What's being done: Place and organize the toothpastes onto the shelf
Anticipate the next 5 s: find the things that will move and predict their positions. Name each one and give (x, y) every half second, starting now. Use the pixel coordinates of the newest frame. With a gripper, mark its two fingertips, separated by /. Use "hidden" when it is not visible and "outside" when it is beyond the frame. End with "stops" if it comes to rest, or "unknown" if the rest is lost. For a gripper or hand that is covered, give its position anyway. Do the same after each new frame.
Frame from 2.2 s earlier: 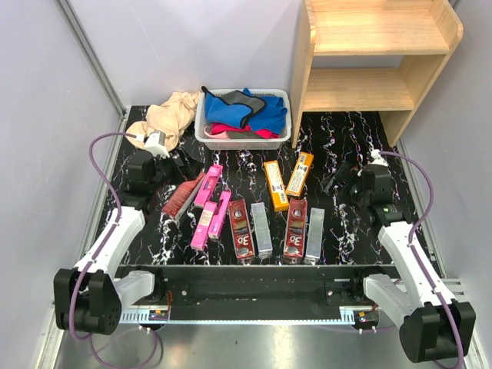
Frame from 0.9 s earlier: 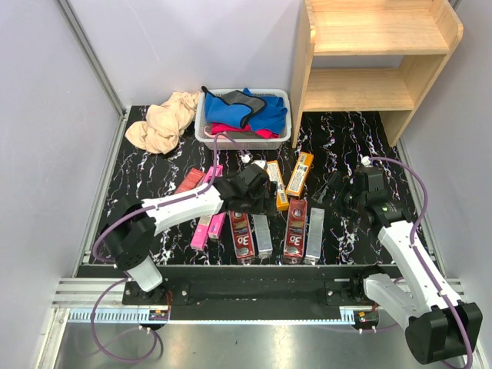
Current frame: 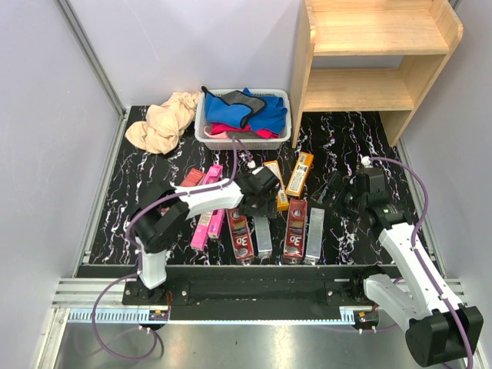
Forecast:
silver toothpaste box: (261, 230) (259, 228) (251, 211) (242, 193) (237, 179) (237, 177) (238, 180) (240, 181) (247, 176) (253, 156) (254, 116)
robot's left gripper: (252, 215)/(272, 216) (257, 214)/(266, 215) (256, 186)/(265, 186) (226, 167)/(232, 162) (233, 169)/(236, 162) (233, 166)/(236, 159) (234, 169)/(236, 162) (227, 173)/(238, 158) (204, 172)/(222, 160) (197, 175)/(217, 163) (197, 176)/(217, 164)
robot's right gripper: (313, 197)/(334, 209) (311, 197)/(332, 209) (312, 179)/(333, 190) (277, 179)/(301, 183) (239, 205)/(264, 201) (241, 197)/(259, 195) (242, 197)/(252, 195) (245, 200)/(254, 198) (255, 191)/(263, 192) (261, 179)/(266, 182) (259, 150)/(263, 153)

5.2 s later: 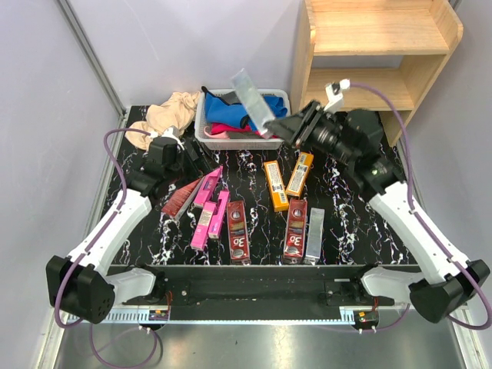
silver toothpaste box: (254, 104) (300, 47) (326, 21) (330, 19) (326, 21) (326, 26) (330, 30) (331, 31) (328, 25) (323, 23) (324, 27)
robot's left gripper: (197, 176)/(218, 165) (197, 177)/(218, 166) (197, 179)/(219, 169) (197, 179)/(219, 170) (198, 180)/(219, 170) (198, 180)/(219, 170) (198, 182)/(219, 172) (198, 186)/(220, 176) stops
robot's right gripper: (266, 125)/(271, 128) (308, 62)/(312, 68) (330, 40)/(331, 49) (335, 33)/(335, 43) (325, 33)/(325, 43) (326, 33)/(330, 48) (328, 40)/(337, 59) (332, 45)/(337, 55) (325, 44)/(329, 53) (315, 41)/(320, 54) (310, 41)/(319, 63)

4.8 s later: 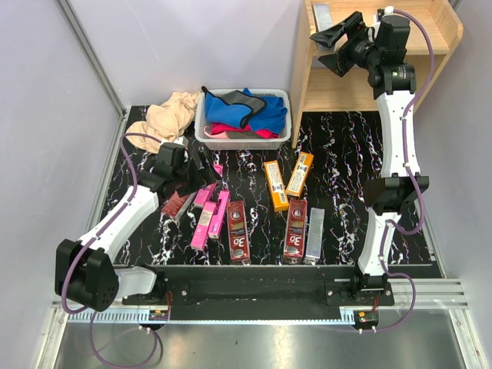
silver toothpaste box: (314, 236) (314, 236) (314, 236) (314, 236) (314, 236) (314, 236) (314, 235) (312, 229) (302, 217) (286, 217) (280, 217)
robot's left gripper: (199, 188)/(220, 178) (199, 188)/(221, 179) (201, 189)/(223, 180) (222, 195)/(244, 191) (247, 192)/(270, 192) (248, 193)/(270, 193) (247, 193)/(270, 193) (245, 190)/(268, 190) (253, 185)/(273, 183) (261, 183)/(280, 181) (270, 189)/(286, 188)
robot's right gripper: (311, 38)/(319, 58) (312, 51)/(322, 72) (318, 113)/(330, 129) (314, 184)/(331, 198) (318, 197)/(335, 210) (310, 217)/(326, 226) (307, 228)/(319, 233) (309, 219)/(321, 223) (293, 210)/(304, 211) (274, 212)/(285, 212) (271, 210)/(282, 210)

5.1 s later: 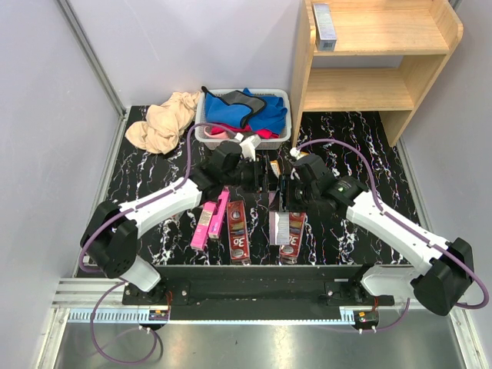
silver toothpaste box: (279, 217) (278, 216) (274, 213) (263, 202) (252, 191) (240, 180) (245, 183) (250, 187) (254, 191) (256, 143) (259, 91)
robot's left gripper: (272, 189)/(285, 188) (279, 188)/(285, 188) (273, 186)/(278, 185) (232, 172)/(235, 167) (226, 164)/(226, 159) (226, 161)/(225, 157) (227, 164)/(225, 153) (214, 169)/(223, 155) (189, 178)/(208, 166) (195, 181)/(218, 172) (195, 180)/(219, 172)
robot's right gripper: (271, 209)/(282, 209) (270, 208)/(281, 208) (263, 202)/(283, 203) (267, 193)/(284, 196) (254, 197)/(266, 204) (253, 197)/(259, 201) (255, 197)/(259, 200) (259, 198)/(264, 202) (270, 201)/(276, 204) (267, 180)/(274, 182) (274, 108)/(281, 111)

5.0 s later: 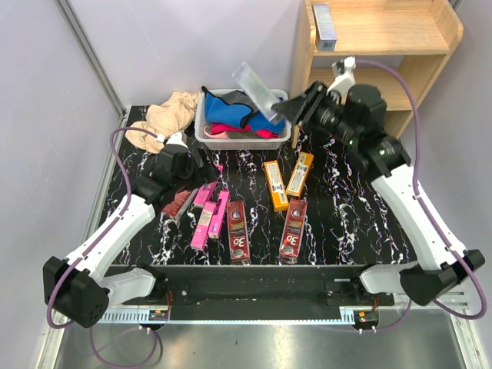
silver toothpaste box: (258, 93) (307, 39) (355, 20) (353, 24) (344, 27) stops
robot's left gripper: (195, 180)/(219, 172) (196, 181)/(220, 173) (197, 181)/(221, 173) (197, 181)/(221, 174) (197, 182)/(221, 174) (200, 183)/(224, 176) (200, 183)/(225, 177) (200, 184)/(225, 178) (201, 185)/(225, 179) (203, 189)/(227, 184) (215, 206)/(239, 205)
robot's right gripper: (274, 108)/(281, 111) (317, 45)/(323, 50) (369, 32)/(375, 40) (364, 34)/(369, 42) (354, 37)/(357, 45) (347, 36)/(349, 45) (341, 28)/(348, 46) (343, 39)/(356, 60) (351, 57)/(367, 76) (346, 106)/(362, 123) (329, 161)/(344, 177)

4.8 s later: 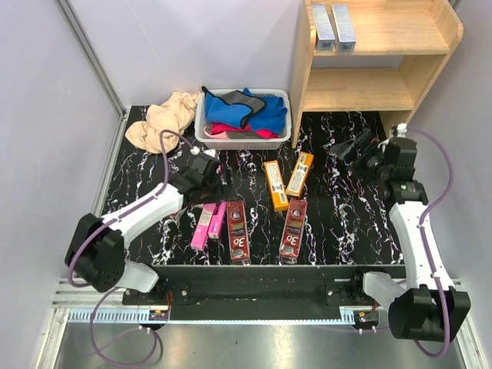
red 3D toothpaste box: (238, 232) (238, 232) (238, 232) (238, 232) (238, 232) (239, 228) (241, 217) (242, 207) (235, 200) (238, 186) (238, 184)
robot's left gripper: (210, 199)/(235, 196) (223, 209)/(248, 209) (226, 209)/(251, 210) (228, 208)/(254, 210) (231, 212)/(257, 215) (238, 216)/(257, 219) (243, 212)/(256, 215) (244, 187)/(258, 188) (231, 191)/(239, 183) (237, 177)/(240, 167) (238, 177)/(239, 167)
robot's right gripper: (332, 149)/(348, 165) (328, 164)/(343, 179) (327, 167)/(342, 183) (326, 172)/(341, 188) (324, 174)/(339, 190) (324, 175)/(339, 191) (323, 176)/(338, 191) (304, 173)/(322, 183) (266, 191)/(289, 194) (235, 219)/(261, 213) (242, 213)/(250, 211)

